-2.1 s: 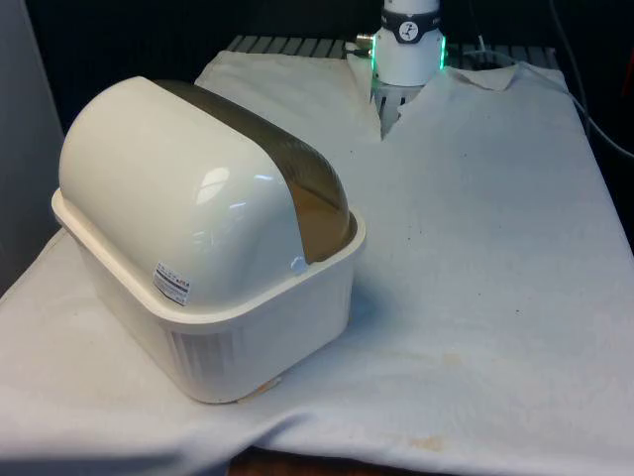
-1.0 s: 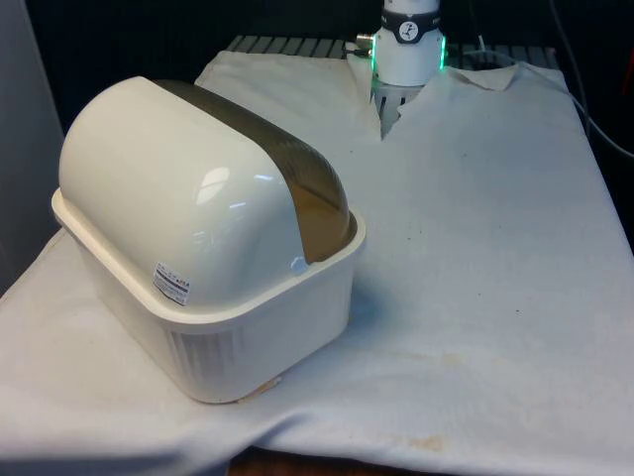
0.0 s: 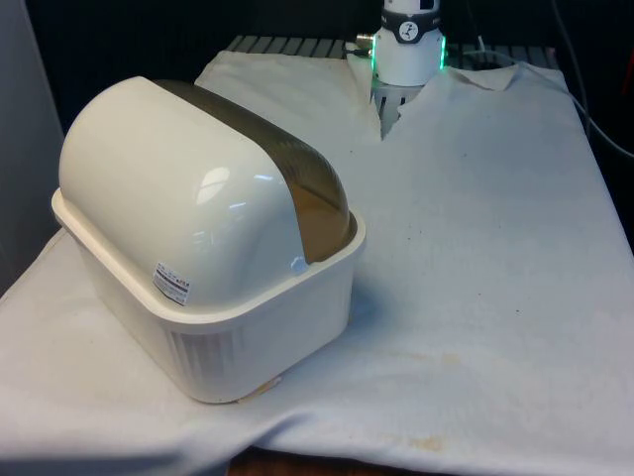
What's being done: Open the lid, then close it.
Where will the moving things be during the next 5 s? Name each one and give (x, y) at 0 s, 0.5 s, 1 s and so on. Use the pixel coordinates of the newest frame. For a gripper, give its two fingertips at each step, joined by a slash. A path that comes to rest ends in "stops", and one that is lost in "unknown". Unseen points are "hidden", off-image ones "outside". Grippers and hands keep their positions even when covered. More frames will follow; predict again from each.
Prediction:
black robot gripper: (423, 8)/(430, 8) (422, 16)/(429, 16) (418, 35)/(425, 35) (408, 67)/(416, 67) (397, 98)/(405, 98) (377, 124)/(385, 124) (352, 148)/(360, 149) (337, 162)/(345, 163) (331, 166)/(339, 167) (324, 167)/(331, 168) (315, 167)/(322, 168)

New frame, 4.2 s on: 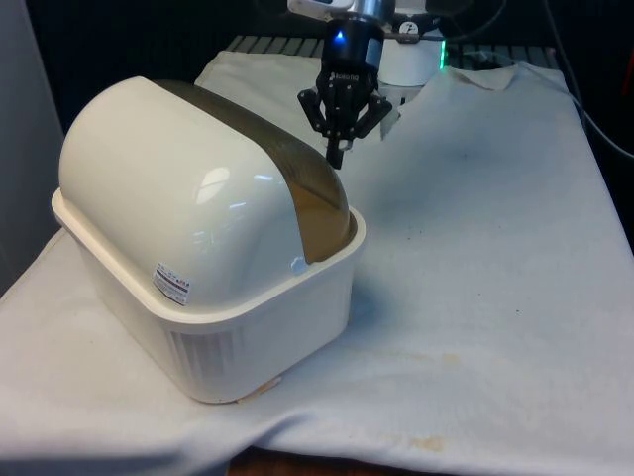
black robot gripper: (329, 167)/(337, 168) (320, 167)/(328, 168) (311, 167)/(318, 168) (303, 166)/(310, 169) (297, 165)/(304, 168) (292, 163)/(299, 166) (289, 161)/(296, 164) (289, 154)/(296, 157) (287, 140)/(294, 142) (282, 123)/(290, 126) (273, 120)/(281, 123)

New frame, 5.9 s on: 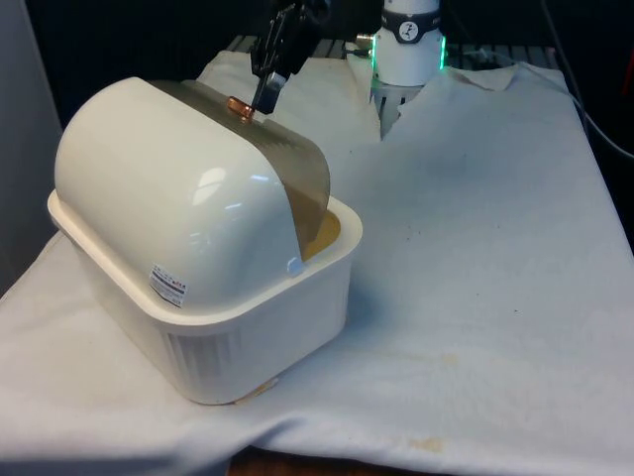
translucent brown lid: (252, 152) (251, 151) (251, 151) (250, 150) (248, 149) (247, 148) (244, 147) (240, 146) (235, 144) (232, 144) (229, 144)
black robot gripper: (258, 108)/(265, 111) (248, 98)/(255, 101) (245, 88)/(251, 91) (251, 87)/(256, 90) (250, 103)/(255, 106) (247, 111)/(252, 114) (240, 109)/(245, 112) (232, 106)/(237, 109) (225, 89)/(230, 92) (223, 61)/(228, 64) (216, 49)/(221, 52)

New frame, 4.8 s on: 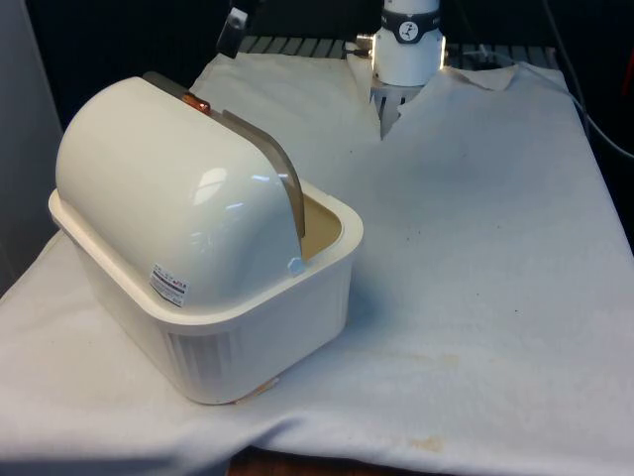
translucent brown lid: (230, 144) (229, 144) (229, 144) (229, 144) (229, 144) (229, 144) (229, 144) (231, 145) (241, 147) (251, 152) (256, 155)
black robot gripper: (223, 53)/(228, 56) (205, 45)/(210, 48) (201, 42)/(206, 45) (196, 39)/(203, 42) (192, 36)/(199, 39) (184, 66)/(191, 69) (179, 88)/(186, 91) (187, 100)/(194, 103) (205, 108)/(213, 111) (226, 112)/(235, 114) (248, 114)/(257, 115)

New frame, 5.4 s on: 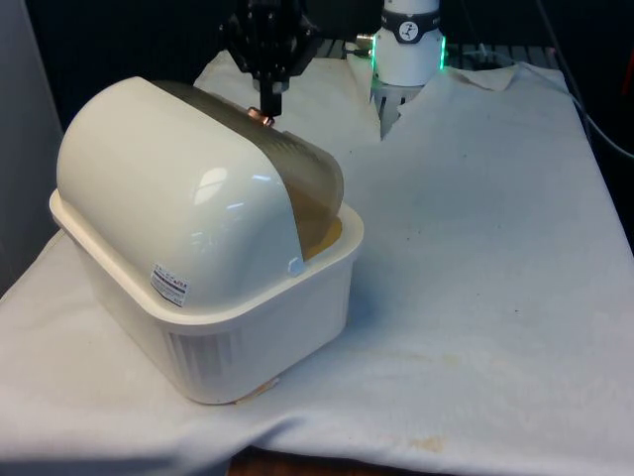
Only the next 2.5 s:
black robot gripper: (266, 115)/(274, 116) (294, 122)/(303, 122) (320, 122)/(328, 122) (341, 121)/(349, 121) (355, 118)/(362, 118) (362, 111)/(369, 111)

